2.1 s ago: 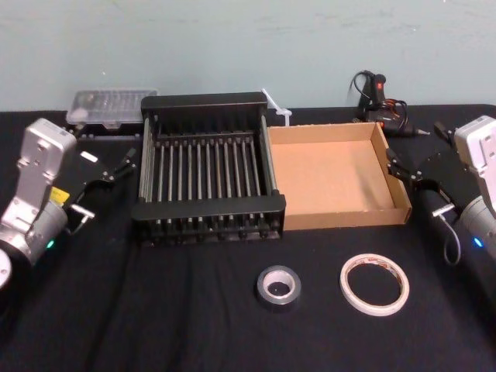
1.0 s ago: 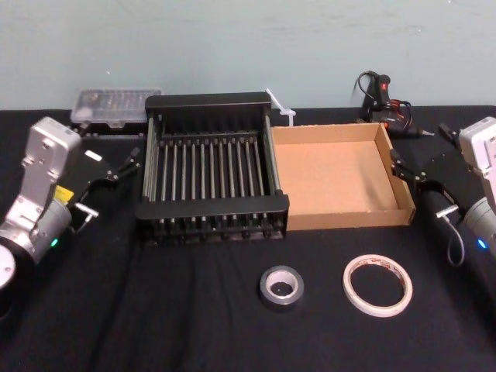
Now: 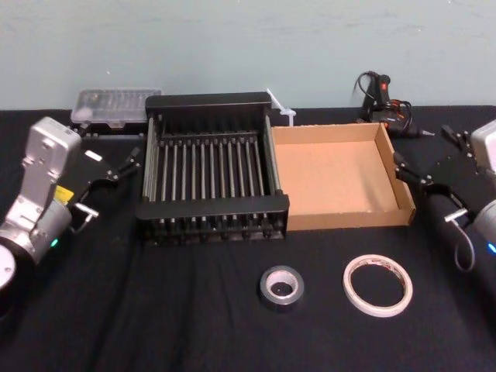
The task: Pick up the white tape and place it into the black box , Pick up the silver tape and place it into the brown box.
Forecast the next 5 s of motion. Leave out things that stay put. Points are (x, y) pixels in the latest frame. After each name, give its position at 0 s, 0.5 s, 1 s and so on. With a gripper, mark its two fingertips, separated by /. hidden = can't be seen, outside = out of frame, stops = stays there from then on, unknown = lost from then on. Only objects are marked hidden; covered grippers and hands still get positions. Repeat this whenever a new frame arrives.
robot's right gripper: (400, 154)/(445, 131) (398, 181)/(442, 157) (392, 222)/(433, 198) (387, 249)/(426, 223) (382, 263)/(420, 238) (377, 272)/(414, 248) (374, 274)/(410, 251) (375, 275)/(411, 252) (375, 275)/(411, 252) (376, 274)/(409, 253) (385, 268)/(401, 258)

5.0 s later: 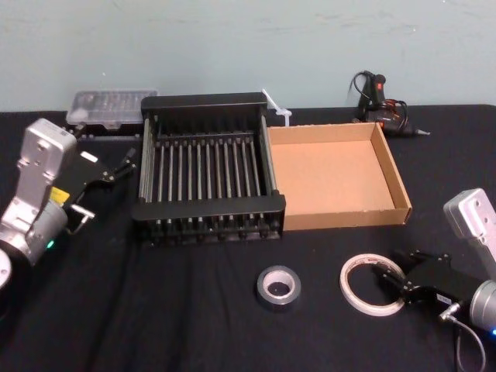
white tape roll: (376, 285) (373, 285) (375, 283) (379, 261) (384, 231) (374, 206) (350, 185) (323, 172) (296, 165) (269, 160) (249, 157)
robot's right gripper: (385, 268)/(401, 258) (393, 265)/(397, 263) (393, 264)/(397, 262) (397, 244)/(401, 242) (405, 212)/(409, 210) (394, 189)/(398, 187) (369, 166)/(373, 163) (340, 152)/(343, 150) (313, 146)/(317, 143) (287, 139)/(290, 137) (268, 136)/(272, 133)

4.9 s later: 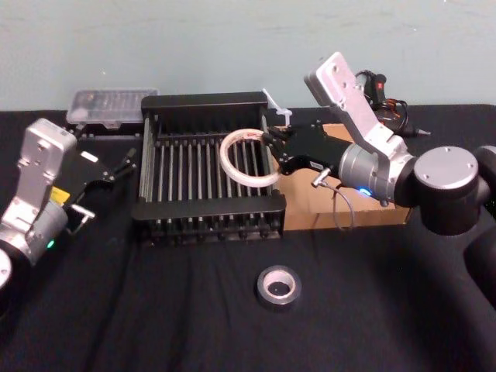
white tape roll: (251, 157) (240, 155) (239, 154) (242, 174) stops
robot's right gripper: (272, 137)/(275, 134) (261, 135)/(264, 132) (260, 134)/(264, 131) (254, 137)/(267, 126) (246, 144)/(274, 119) (245, 147)/(278, 118) (264, 154)/(298, 123) (289, 203)/(321, 171) (289, 253)/(318, 218) (283, 273)/(311, 238) (280, 276)/(308, 242)

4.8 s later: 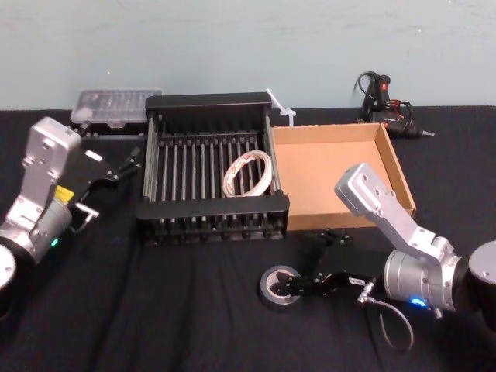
silver tape roll: (280, 288) (280, 288) (280, 288) (280, 288) (280, 288) (281, 285) (283, 282) (284, 281) (289, 276) (309, 244) (331, 205)
robot's right gripper: (281, 275)/(309, 241) (278, 276)/(306, 243) (278, 279)/(305, 246) (279, 281)/(306, 248) (279, 281)/(306, 248) (283, 276)/(302, 252) (290, 268)/(297, 260) (292, 267)/(296, 261) (296, 262)/(301, 257) (318, 234)/(324, 229) (344, 192)/(350, 188)

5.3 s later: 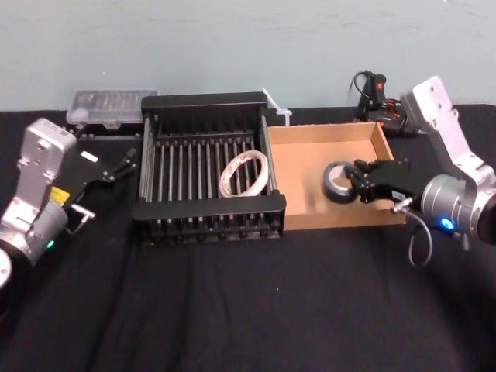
silver tape roll: (342, 182) (349, 167) (350, 169) (350, 177) (350, 185) stops
robot's right gripper: (355, 171)/(361, 168) (360, 158)/(367, 155) (359, 159)/(366, 156) (350, 162)/(371, 153) (342, 166)/(380, 150) (342, 165)/(381, 149) (361, 147)/(406, 128) (381, 173)/(430, 152) stops

